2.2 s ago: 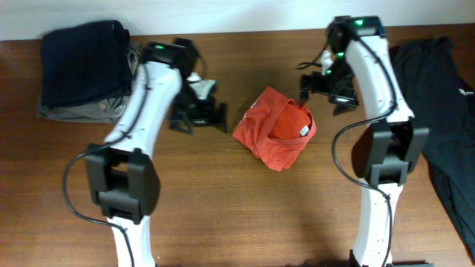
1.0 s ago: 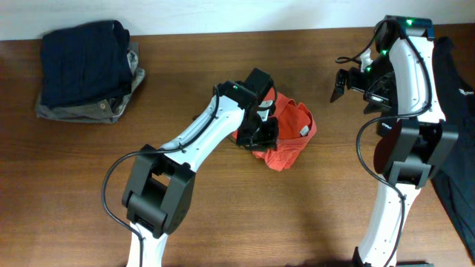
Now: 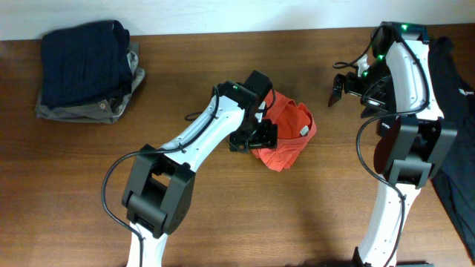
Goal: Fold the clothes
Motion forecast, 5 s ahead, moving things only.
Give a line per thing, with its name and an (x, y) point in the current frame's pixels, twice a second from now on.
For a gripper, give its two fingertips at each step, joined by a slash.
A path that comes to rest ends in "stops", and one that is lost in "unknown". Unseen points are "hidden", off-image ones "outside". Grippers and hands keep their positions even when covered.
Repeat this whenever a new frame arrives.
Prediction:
red shirt: (276, 128) (276, 128) (272, 135) (268, 139) (265, 142) (264, 142) (264, 142) (264, 142) (264, 139) (261, 128) (259, 117)
robot's left gripper: (248, 149)/(274, 147) (260, 149)/(260, 149) (249, 154)/(249, 154) (243, 162)/(243, 162) (232, 172)/(240, 173) (213, 121)/(248, 127) (215, 111)/(242, 117) (231, 125)/(250, 127) (245, 136)/(261, 137) (268, 151)/(269, 151) (230, 118)/(230, 117)
robot's right gripper: (330, 105)/(361, 116) (330, 105)/(361, 117) (329, 105)/(360, 116) (329, 105)/(360, 117) (326, 105)/(356, 117) (325, 105)/(355, 117) (318, 107)/(348, 117) stops

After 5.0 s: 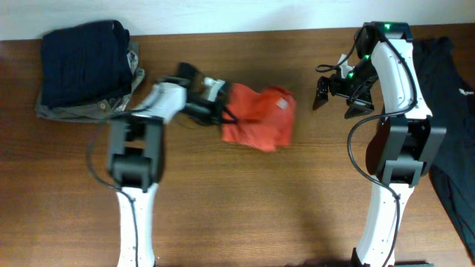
red shirt: (259, 117) (204, 92) (182, 74) (173, 64) (142, 58) (122, 45) (106, 49) (90, 56) (81, 59) stops
robot's left gripper: (230, 118)/(230, 117) (177, 103)/(178, 102) (160, 67)/(162, 67) (158, 61)/(159, 60) (123, 57)/(124, 56) (103, 38)/(105, 38) (79, 44)/(81, 44) (68, 74)/(69, 74) (35, 88)/(53, 79) (3, 36)/(27, 24) (80, 24)/(80, 24)

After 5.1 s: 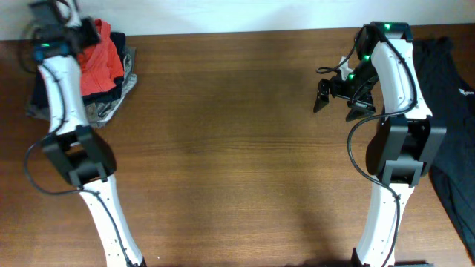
robot's left gripper: (95, 32)/(95, 32) (105, 40)/(105, 40) (54, 9)/(54, 9) (84, 59)/(88, 58) (59, 41)/(85, 28) (34, 61)/(78, 43) (38, 106)/(91, 93) (76, 206)/(136, 208) (122, 201)/(164, 203) (127, 202)/(166, 203) (127, 202)/(166, 203)
robot's right gripper: (315, 111)/(346, 120) (315, 111)/(346, 120) (315, 111)/(346, 120) (315, 111)/(346, 120) (317, 109)/(348, 117) (319, 105)/(358, 106) (328, 168)/(371, 164) (350, 208)/(394, 204) (371, 230)/(415, 231) stops

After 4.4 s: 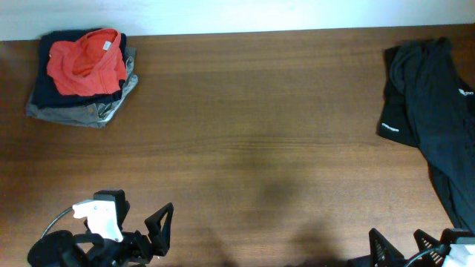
robot's left gripper: (127, 202)/(166, 203) (127, 202)/(166, 203) (127, 202)/(166, 203) (128, 202)/(167, 203) (128, 202)/(167, 203) (128, 202)/(167, 203) (128, 202)/(167, 203) (128, 202)/(167, 203) (128, 202)/(167, 203) (125, 168)/(168, 180) (130, 156)/(168, 162)
robot's right gripper: (373, 228)/(416, 230) (373, 228)/(417, 230) (380, 215)/(426, 223) (364, 164)/(405, 172) (353, 153)/(391, 158) (338, 160)/(377, 159) stops

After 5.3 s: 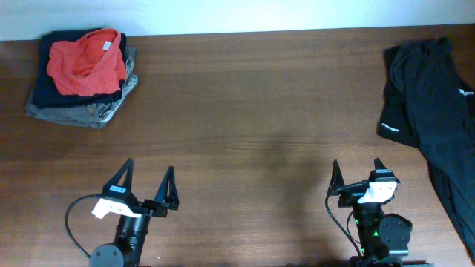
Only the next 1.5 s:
robot's left gripper: (128, 160)/(166, 165) (122, 173)/(157, 166) (118, 174)/(153, 166) (118, 174)/(153, 166)

